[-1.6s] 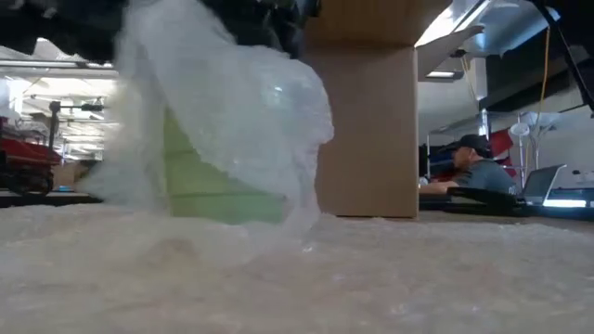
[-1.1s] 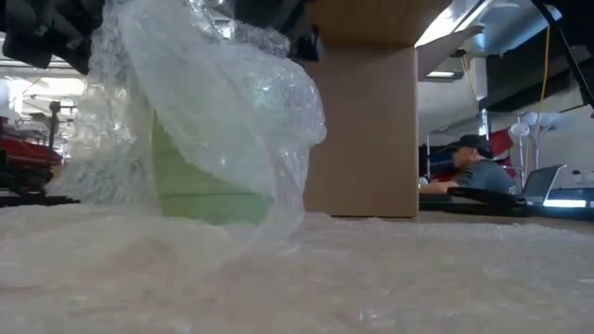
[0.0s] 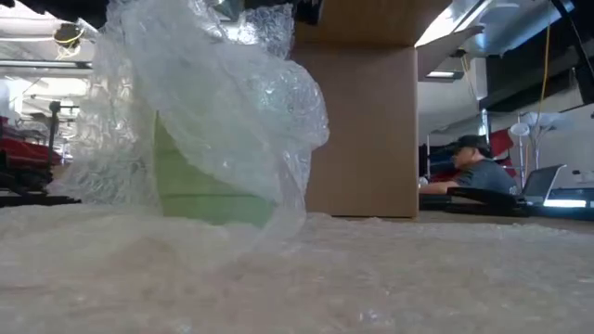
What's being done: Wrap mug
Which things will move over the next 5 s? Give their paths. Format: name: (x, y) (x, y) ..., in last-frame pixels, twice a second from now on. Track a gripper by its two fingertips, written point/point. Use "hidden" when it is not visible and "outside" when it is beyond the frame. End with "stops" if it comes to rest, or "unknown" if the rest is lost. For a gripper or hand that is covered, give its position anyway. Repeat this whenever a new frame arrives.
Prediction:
green mug: (225, 137) (227, 138) (229, 138) (238, 136) (210, 47) hidden hidden hidden hidden hidden hidden
bubble wrap sheet: (197, 122) (210, 127) (223, 131) (219, 134) (200, 55) hidden hidden hidden hidden hidden hidden
left gripper: (144, 7)/(100, 26) (137, 8)/(106, 47) (130, 9)/(112, 68) (128, 16)/(110, 73) (129, 19)/(111, 74) (131, 22)/(111, 75) (131, 22)/(112, 74) (133, 21)/(112, 74) (160, 34)/(128, 73) (180, 54)/(144, 90) (174, 79)/(136, 116)
right gripper: (243, 14)/(311, 23) (239, 49)/(301, 44) (235, 83)/(292, 66) (221, 113)/(265, 100) outside outside outside outside outside outside outside

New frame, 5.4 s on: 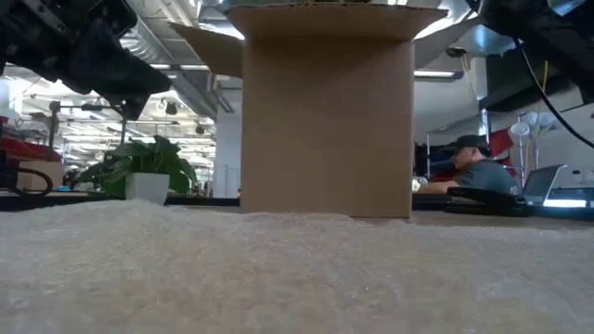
left gripper: (172, 83)/(135, 120) (171, 83)/(135, 120) (172, 83)/(135, 119) (173, 76)/(135, 117) (170, 65)/(134, 114) (164, 50)/(132, 109) (168, 40)/(135, 104) (177, 44)/(139, 105) (182, 57)/(140, 112) (187, 70)/(142, 118) (187, 70)/(142, 118)

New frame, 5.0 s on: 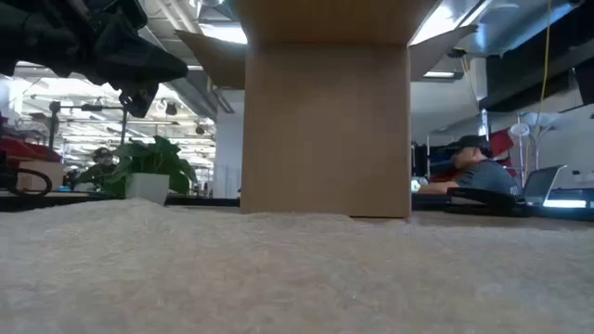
blue and white patterned mug: hidden hidden hidden hidden hidden hidden (303, 48) (210, 85) (245, 100) (257, 126) (262, 141)
left gripper: (187, 70)/(142, 118) (187, 70)/(142, 118) (187, 70)/(142, 118) (187, 70)/(142, 118) (183, 83)/(135, 126) (161, 92)/(118, 118) (109, 91)/(76, 99) (54, 130)/(63, 93) (45, 156)/(50, 106) stops
right gripper: outside outside outside outside outside outside outside (255, 42)/(278, 58) (281, 46)/(304, 63) (288, 72)/(311, 82) (291, 87)/(314, 92)

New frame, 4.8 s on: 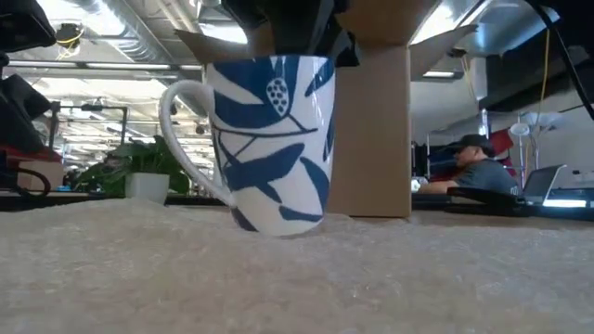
bubble wrap sheet: (295, 267) (301, 254) (306, 241) (308, 236) stops
left gripper: (46, 156)/(51, 106) (46, 156)/(51, 106) (46, 156)/(51, 106) (46, 156)/(51, 106) (46, 156)/(51, 106) (46, 156)/(51, 106) (46, 156)/(51, 106) (42, 134)/(59, 93) (56, 109)/(70, 85) (141, 74)/(94, 92) (171, 60)/(113, 93)
right gripper: (292, 88)/(316, 93) (289, 86)/(312, 92) (285, 84)/(308, 91) (291, 83)/(314, 91) (290, 72)/(322, 81) outside outside outside outside outside outside

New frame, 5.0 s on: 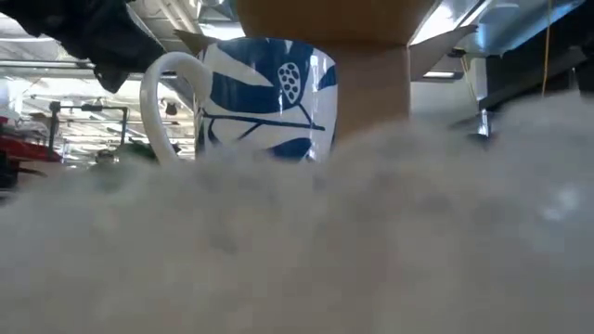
bubble wrap sheet: (308, 236) (308, 236) (308, 236) (308, 236) (308, 236) (308, 236) (305, 231) (302, 224) (296, 216) (282, 201) (276, 191)
left gripper: (171, 60)/(113, 93) (171, 82)/(111, 114) (131, 107)/(104, 130) (56, 183)/(85, 154) (36, 193)/(57, 170) (15, 204)/(29, 187) (35, 178)/(47, 164) (64, 144)/(78, 130) (94, 102)/(107, 91) (143, 44)/(145, 45) (216, 13)/(203, 25)
right gripper: outside outside outside outside outside outside outside outside outside (461, 27)/(491, 100) (379, 20)/(440, 101)

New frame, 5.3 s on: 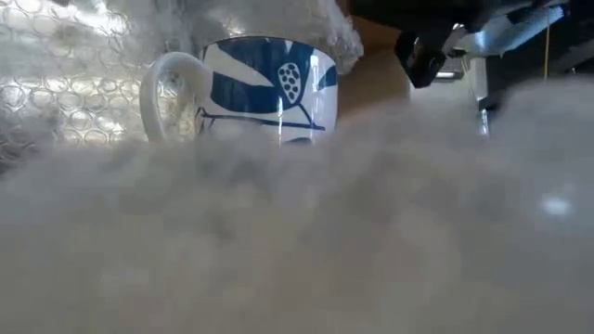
bubble wrap sheet: (275, 187) (275, 186) (275, 186) (275, 186) (278, 183) (283, 179) (288, 176) (293, 173) (286, 176) stops
blue and white patterned mug: (259, 136) (259, 136) (259, 136) (259, 136) (259, 136) (266, 135) (274, 133) (283, 132) (275, 134) (270, 135) (269, 135)
left gripper: (255, 5)/(237, 14) (258, 5)/(240, 12) (257, 3)/(238, 10) outside outside outside outside (302, 19)/(260, 23) (302, 14)/(245, 17) (300, 10)/(236, 13) (297, 7)/(234, 11)
right gripper: (342, 7)/(418, 86) (340, 31)/(412, 80) (356, 40)/(429, 64) (368, 20)/(439, 50) outside outside outside outside outside outside outside

